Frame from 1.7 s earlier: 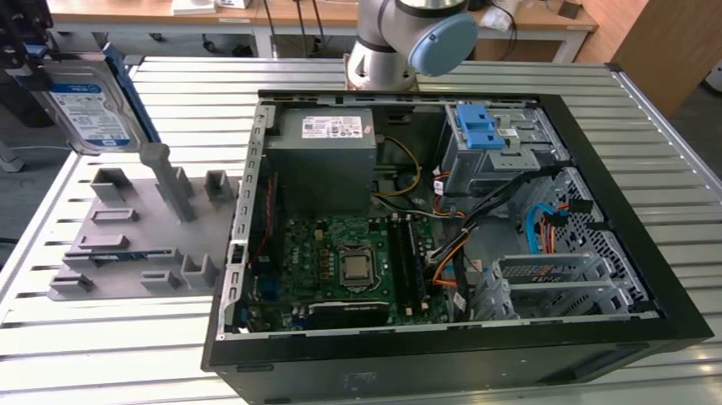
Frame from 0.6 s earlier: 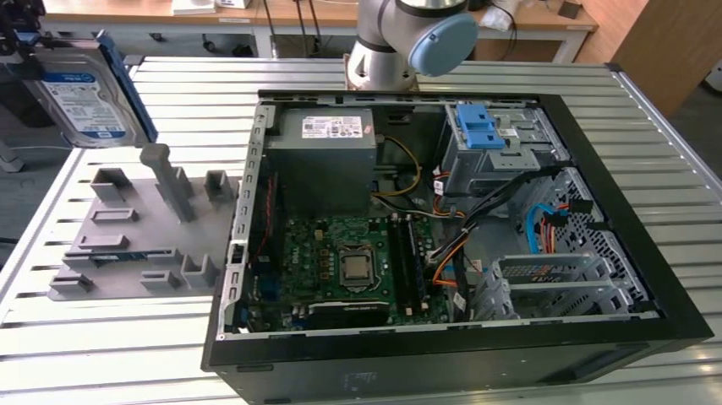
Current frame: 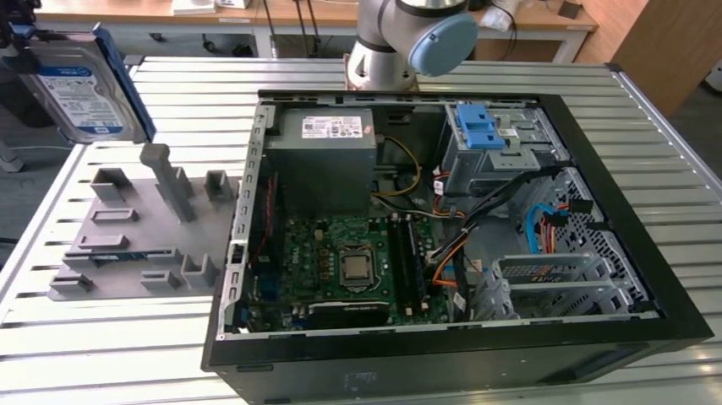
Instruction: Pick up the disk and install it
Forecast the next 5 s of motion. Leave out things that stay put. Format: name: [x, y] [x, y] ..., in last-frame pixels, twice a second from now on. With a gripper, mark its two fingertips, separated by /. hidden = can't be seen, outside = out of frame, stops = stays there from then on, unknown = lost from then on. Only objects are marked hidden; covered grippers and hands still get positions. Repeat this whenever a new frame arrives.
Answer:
hard disk in blue caddy: [81, 88] [79, 83] [77, 78] [74, 73] [72, 68] [70, 63] [67, 58] [64, 52] [61, 47] [58, 42] [55, 37]
gripper: [42, 60]/[31, 74] [39, 55]/[27, 69] [36, 50]/[24, 64] [33, 44]/[20, 58] [29, 39]/[16, 53] [25, 33]/[12, 47] [22, 27]/[8, 41] [18, 21]/[4, 35] [14, 15]/outside [10, 8]/outside [6, 1]/outside

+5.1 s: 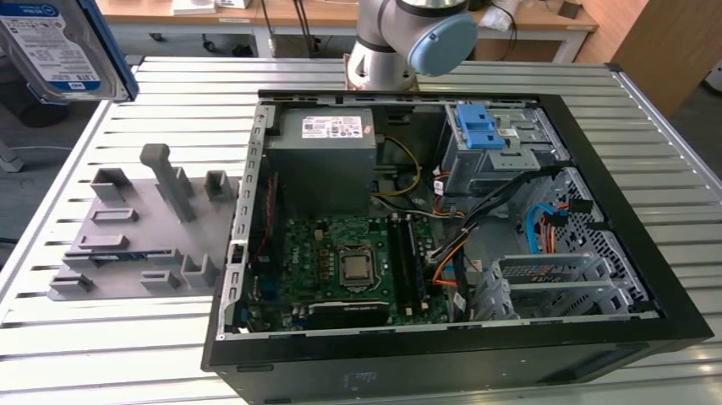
gripper: [5, 0]/outside outside outside outside outside outside outside outside outside stops

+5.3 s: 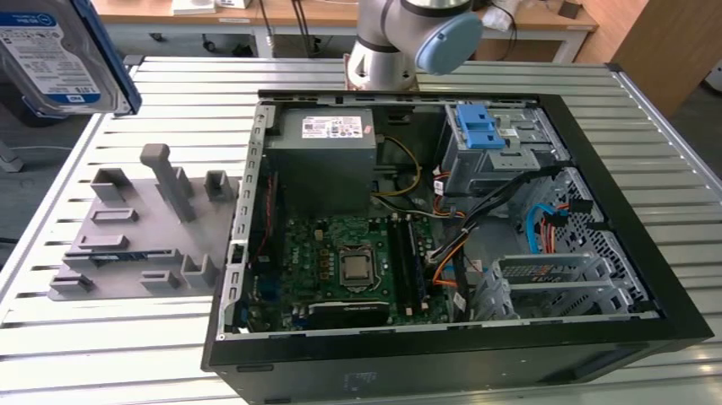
hard disk in blue caddy: [53, 47] [63, 48] [72, 49] [82, 49] [91, 48] [95, 45] [92, 40] [90, 43] [89, 50] [95, 52] [106, 52]
gripper: outside [10, 9]/outside [21, 9]/[5, 24] [32, 9]/[18, 24] [44, 9]/[30, 24] [45, 6]/[31, 21] outside/[26, 13] [37, 1]/[22, 16] [33, 8]/[17, 23] [40, 9]/[25, 25] [53, 9]/[39, 25]

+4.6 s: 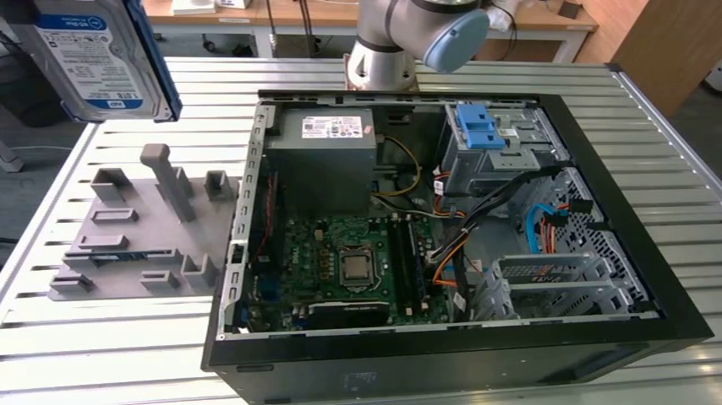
hard disk in blue caddy: [97, 52] [108, 52] [119, 52] [130, 52] [146, 52] [164, 52] [181, 52] [194, 52] [207, 52] [220, 53] [232, 53]
gripper: [43, 9]/[28, 25] [56, 9]/[41, 25] [69, 9]/[55, 25] [78, 9]/[65, 25] [97, 10]/[85, 25] [117, 10]/[106, 25] [136, 10]/[126, 26] [154, 10]/[145, 26] [168, 11]/[160, 26] [181, 11]/[173, 26] [193, 11]/[186, 26]

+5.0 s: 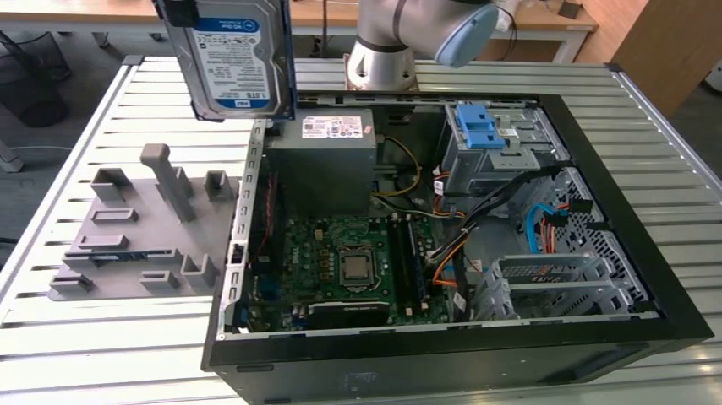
hard disk in blue caddy: [232, 53] [245, 53] [257, 54] [269, 54] [282, 54] [293, 54] [303, 54] [314, 54] stops
gripper: [193, 11]/[186, 26] [206, 11]/[200, 26] [218, 11]/[213, 26] [231, 11]/[227, 27] [244, 12]/[240, 27] [257, 12]/[254, 27] [269, 12]/[267, 27] [277, 12]/[275, 27] stops

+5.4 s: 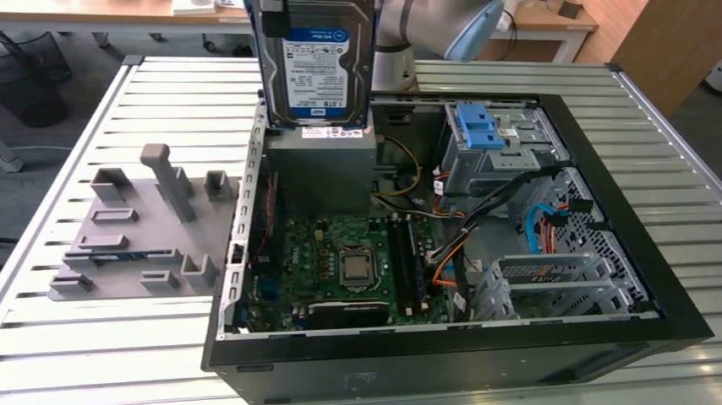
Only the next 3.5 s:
hard disk in blue caddy: [317, 62] [321, 67] [324, 72] [327, 76] [331, 81] [340, 84] [353, 86] [368, 86]
gripper: [279, 19]/[277, 35] [280, 27]/[277, 43] [283, 29]/[281, 46] [295, 37]/[293, 54] [295, 44]/[293, 61] [301, 47]/[300, 65] [317, 49]/[316, 66] [334, 50]/[334, 67]

